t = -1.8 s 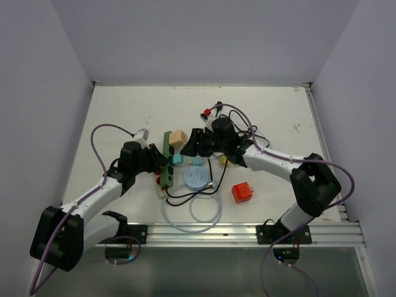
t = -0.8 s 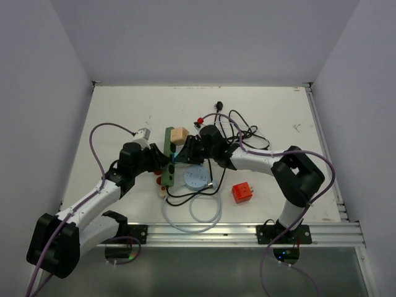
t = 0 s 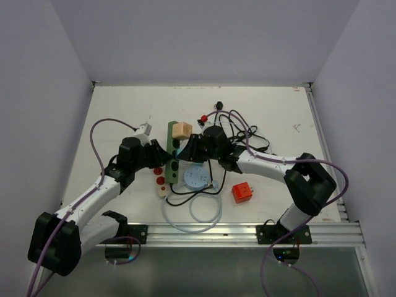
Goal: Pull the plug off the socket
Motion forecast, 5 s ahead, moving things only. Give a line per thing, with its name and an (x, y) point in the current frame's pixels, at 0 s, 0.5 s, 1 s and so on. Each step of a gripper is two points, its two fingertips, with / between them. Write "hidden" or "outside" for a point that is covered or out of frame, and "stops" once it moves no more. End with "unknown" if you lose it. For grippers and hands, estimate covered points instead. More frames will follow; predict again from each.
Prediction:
green power strip: (173, 153) (175, 153) (173, 150) (176, 155) (181, 170) (181, 169) (179, 175) (174, 173) (172, 171) (168, 169) (163, 167)
beige cube adapter: (182, 131) (183, 131) (182, 128) (179, 132) (177, 147) (177, 145) (174, 151) (174, 148) (174, 146) (171, 145) (167, 143)
teal plug: (181, 153) (183, 153) (181, 151) (182, 155) (186, 164) (187, 162) (185, 168) (181, 169) (180, 169) (183, 166) (192, 161)
robot's left gripper: (166, 156)/(171, 156) (168, 157)/(173, 156) (168, 154)/(172, 154) (170, 155)/(170, 155) (161, 155)/(172, 154) (164, 171)/(175, 167) (165, 168)/(176, 163) (170, 164)/(174, 163) (168, 162)/(173, 160) (168, 160)/(173, 158) (159, 158)/(164, 156)
robot's right gripper: (179, 156)/(184, 157) (181, 156)/(186, 157) (178, 154)/(183, 155) (180, 158)/(185, 158) (185, 162)/(190, 162) (186, 161)/(191, 161) (184, 167)/(188, 167) (180, 172)/(184, 172) (178, 173)/(183, 171) (182, 171)/(186, 170) (190, 161)/(194, 161)

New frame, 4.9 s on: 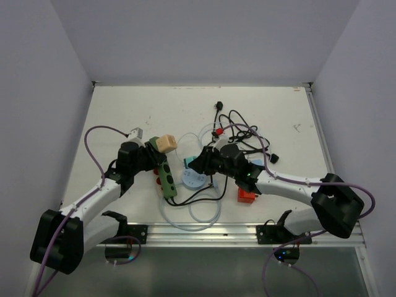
green power strip: (163, 168) (162, 166) (162, 165) (169, 167) (173, 166) (174, 166) (175, 162) (176, 162) (179, 157) (184, 158) (166, 156)
beige cube adapter: (166, 144) (167, 143) (170, 142) (180, 145) (182, 144) (185, 144) (187, 141) (190, 142) (192, 138) (197, 140) (207, 135)
teal plug: (190, 162) (208, 153) (207, 158) (205, 161) stops
robot's left gripper: (159, 158)/(164, 156) (159, 156)/(165, 155) (158, 154)/(164, 153) (169, 157)/(175, 157) (173, 155)/(179, 156) (176, 155)/(181, 156) (174, 152)/(180, 152) (177, 152)/(181, 153) (178, 146)/(184, 147) (181, 149)/(188, 149) (158, 147)/(164, 146)
robot's right gripper: (190, 164)/(194, 164) (209, 154)/(214, 155) (201, 146)/(214, 148) (185, 139)/(197, 141) (180, 147)/(192, 148) (179, 148)/(188, 149) (180, 146)/(190, 147) (185, 147)/(193, 148) (188, 141)/(197, 143) (192, 144)/(202, 146) (204, 139)/(214, 141)

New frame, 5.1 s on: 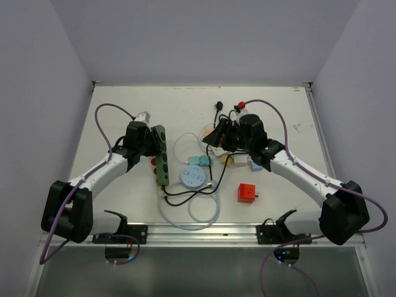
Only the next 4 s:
green power strip: (161, 155) (168, 134) (168, 134) (167, 136) stops
beige cube adapter: (210, 134) (227, 137) (233, 139) (232, 137) (230, 132) (223, 135) (210, 139) stops
teal plug: (205, 161) (202, 155) (201, 148) stops
light teal charger with white cable: (194, 160) (190, 154) (188, 147) stops
round blue socket: (193, 177) (191, 168) (189, 162) stops
robot's left gripper: (158, 147)/(164, 146) (166, 127)/(171, 125) (164, 122)/(176, 118) (147, 103)/(167, 99) (133, 123)/(157, 123) (132, 127)/(156, 128) (133, 126)/(156, 128) (123, 125)/(147, 124) (120, 127)/(144, 124)
robot's right gripper: (205, 140)/(215, 142) (221, 142)/(231, 146) (230, 142)/(239, 147) (228, 144)/(238, 148) (225, 132)/(234, 136) (224, 134)/(238, 139) (232, 129)/(247, 132) (257, 135)/(277, 139) (259, 137)/(280, 142)

